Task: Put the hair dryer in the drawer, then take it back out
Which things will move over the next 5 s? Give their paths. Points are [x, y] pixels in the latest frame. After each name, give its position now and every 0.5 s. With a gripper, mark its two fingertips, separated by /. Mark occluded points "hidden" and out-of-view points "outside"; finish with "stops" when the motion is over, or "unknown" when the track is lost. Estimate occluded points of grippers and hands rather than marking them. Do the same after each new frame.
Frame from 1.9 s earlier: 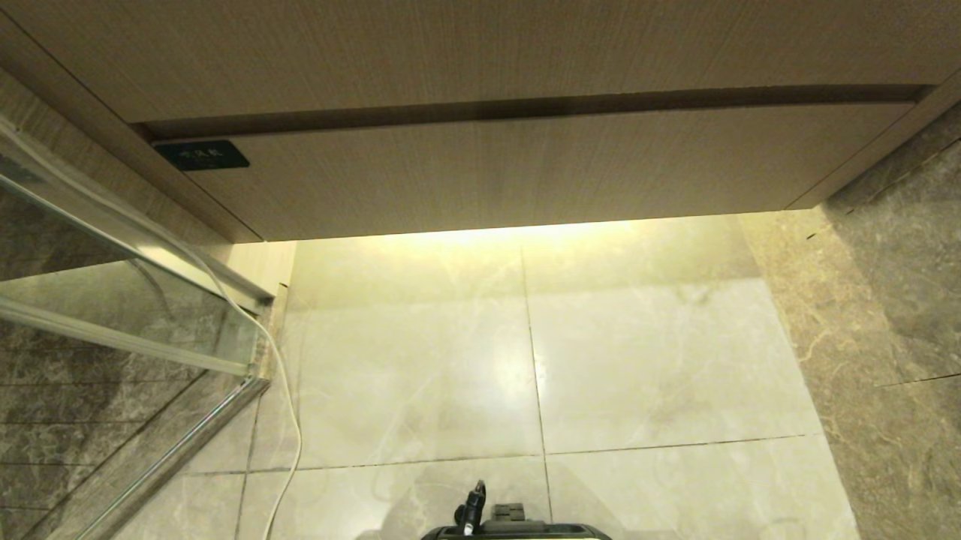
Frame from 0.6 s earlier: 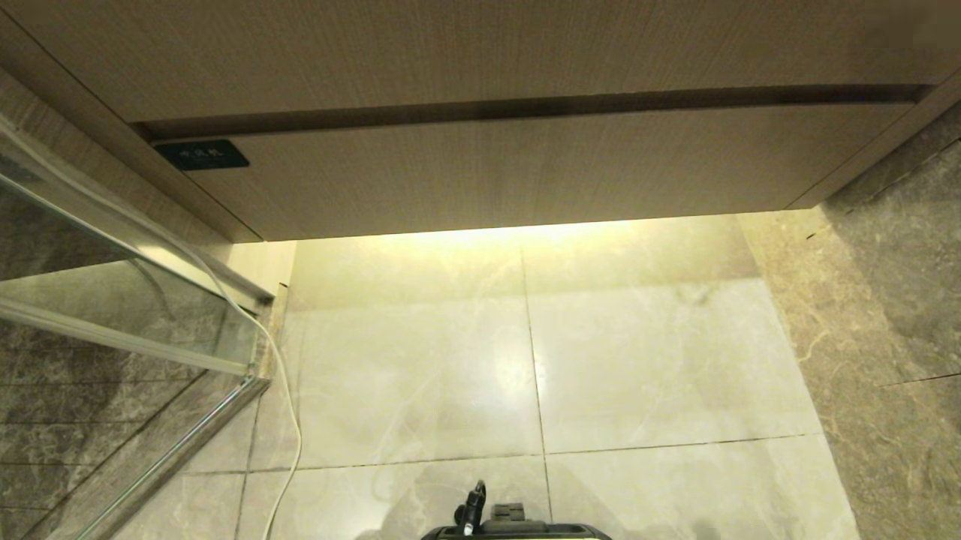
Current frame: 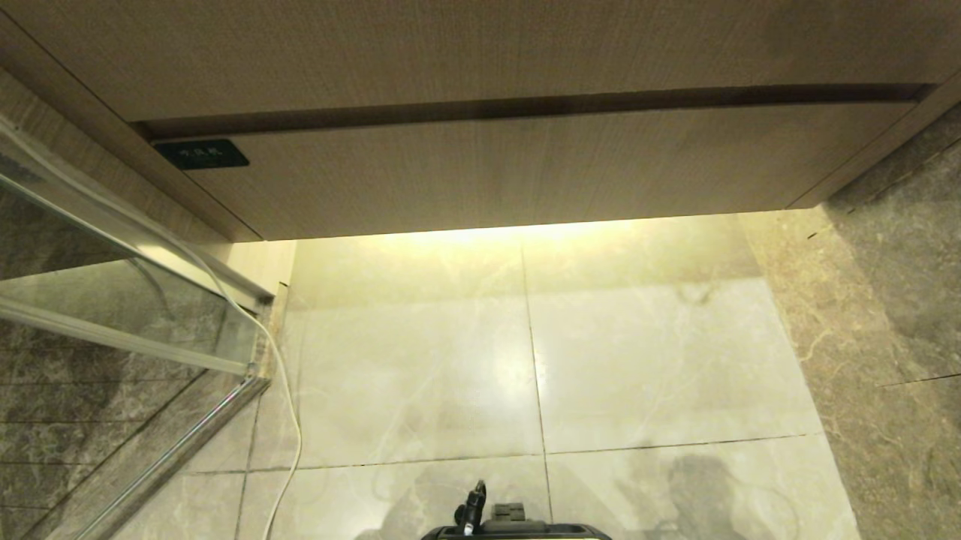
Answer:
robot's right gripper: outside [855, 242]/[879, 152] [672, 248]/[689, 124] [618, 213]/[639, 104] [594, 196]/[626, 105] [566, 184]/[597, 97] [565, 179]/[589, 93] [567, 190]/[588, 108] [571, 188]/[592, 107] [589, 196]/[608, 113] [589, 186]/[610, 101]

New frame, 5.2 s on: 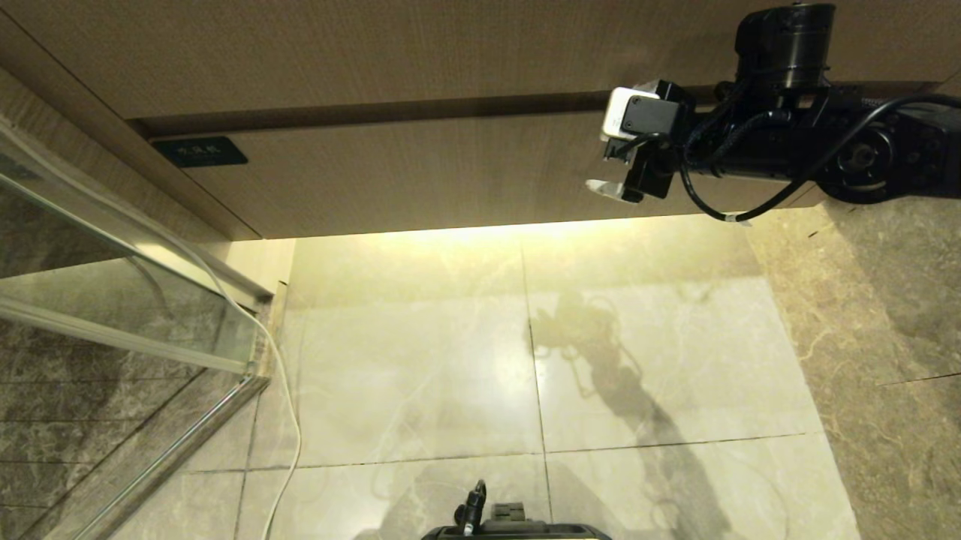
wooden drawer: [526, 168] [526, 168] [526, 168] [526, 189] [527, 213] [530, 238] [531, 251] [533, 261] [535, 270] stops
robot's right gripper: [586, 180]/[608, 96] [578, 181]/[600, 100] [572, 184]/[594, 107] [590, 235]/[603, 163] [608, 259]/[622, 188] [668, 313]/[682, 240] [741, 375]/[755, 291] [856, 459]/[872, 343] [931, 367]/[946, 340] outside outside

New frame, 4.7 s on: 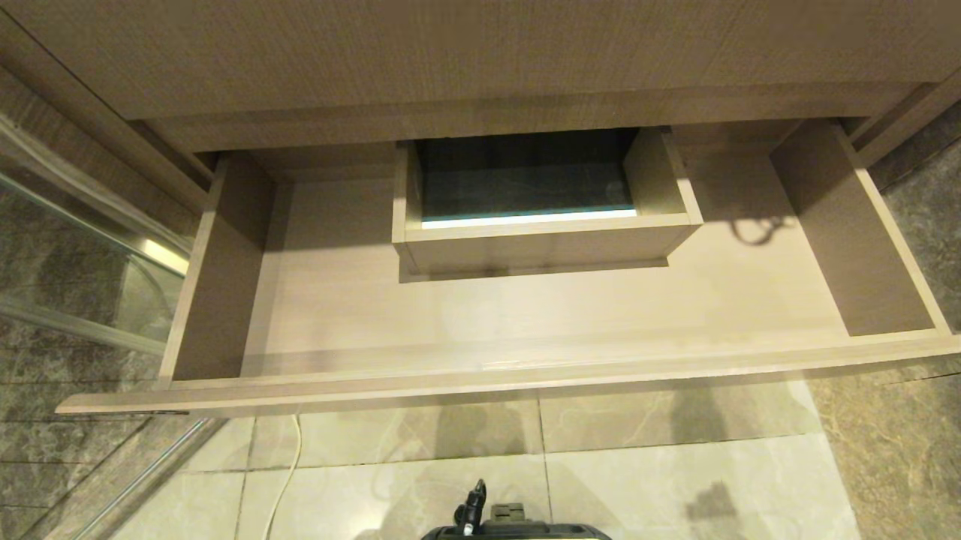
wooden drawer: [535, 270] [536, 278] [534, 293] [532, 309] [530, 320] [528, 329] [529, 350] [532, 394] [534, 426] [536, 436] [536, 436]
white hair dryer with cord: hidden hidden hidden [949, 2] [882, 8] [831, 20] [832, 44] [853, 74] [881, 109] [887, 120] [887, 120]
robot's right gripper: outside outside outside outside outside outside outside outside outside outside [959, 128]/outside

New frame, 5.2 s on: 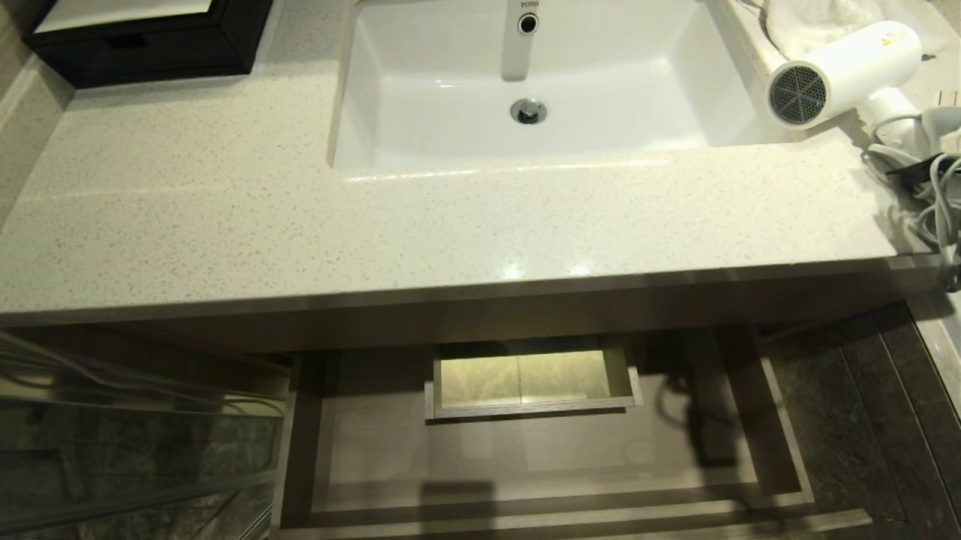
wooden drawer: [536, 436] [536, 436] [536, 436] [536, 436] [536, 436] [536, 436] [535, 427] [534, 415] [533, 403] [530, 366] [527, 328]
white hair dryer with cord: [887, 120] [887, 120] [887, 120] [900, 117] [923, 112] [945, 109] [951, 100] [954, 91] [956, 81] hidden hidden
robot's right gripper: [936, 138]/outside [895, 157]/outside [848, 153]/[917, 135] [866, 150]/[904, 139] [920, 131]/[952, 122] outside outside outside outside outside outside

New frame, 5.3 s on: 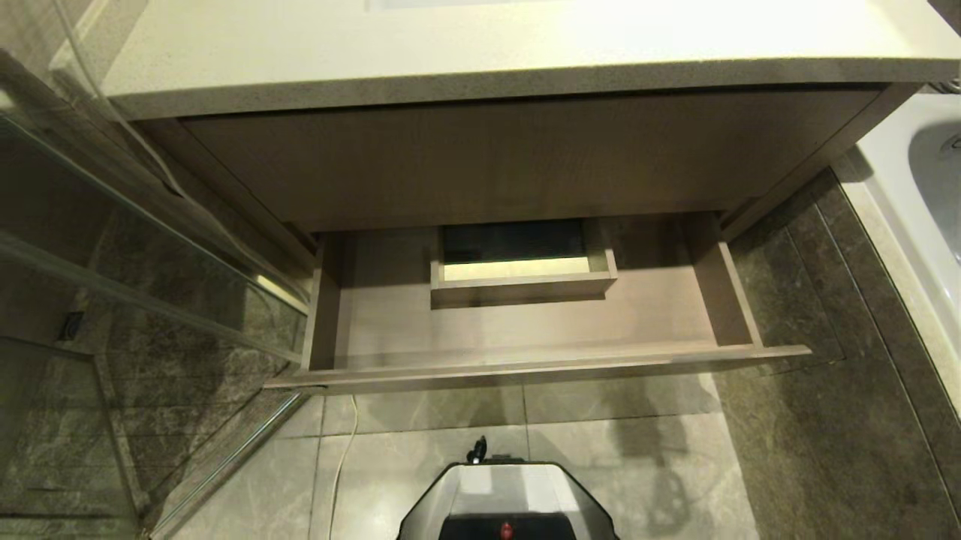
wooden drawer: [526, 303] [526, 288] [527, 274] [531, 267] stops
white hair dryer with cord: hidden hidden hidden hidden hidden [949, 158] [942, 147] [917, 151] [865, 185] [816, 205] [781, 212]
robot's right gripper: outside outside outside outside outside outside outside outside [850, 185]/[877, 175] [790, 200]/[809, 186] [749, 206]/[765, 195]

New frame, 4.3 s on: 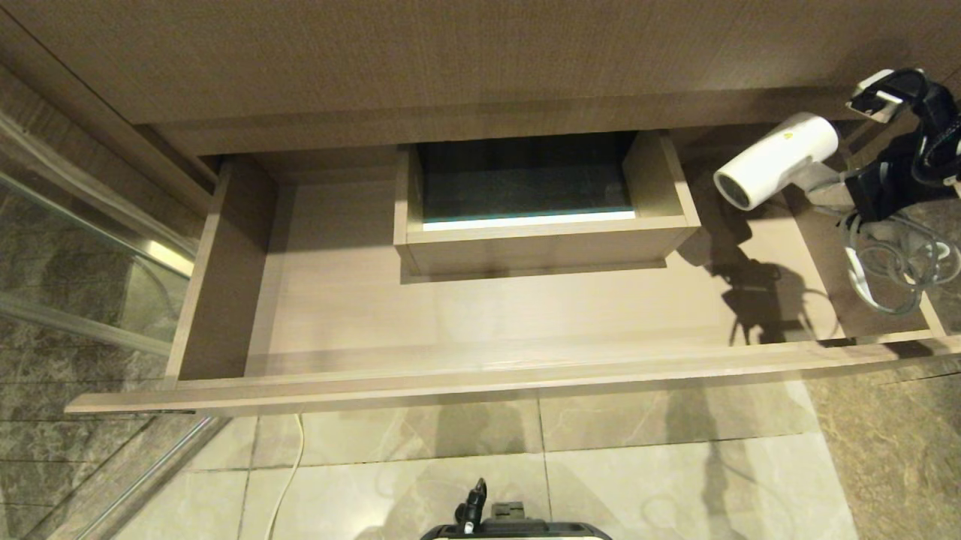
wooden drawer: [535, 270] [535, 270] [535, 270] [535, 270] [535, 270] [535, 270] [535, 270] [535, 270] [535, 268] [533, 248] [528, 213]
white hair dryer with cord: [827, 202] [792, 210] [757, 217] [737, 234] [737, 234] [737, 234] [737, 234] [737, 234] [737, 231] [725, 204] [706, 155]
robot's right gripper: [808, 191]/[829, 178] [757, 207]/[774, 195] [737, 207]/[753, 196] [725, 225]/[754, 205] [767, 200]/[813, 173] [888, 290]/[890, 289] [959, 425]/outside [938, 401]/[940, 400] [909, 359]/[911, 358] [881, 310]/[883, 309] [852, 159]/[855, 159]

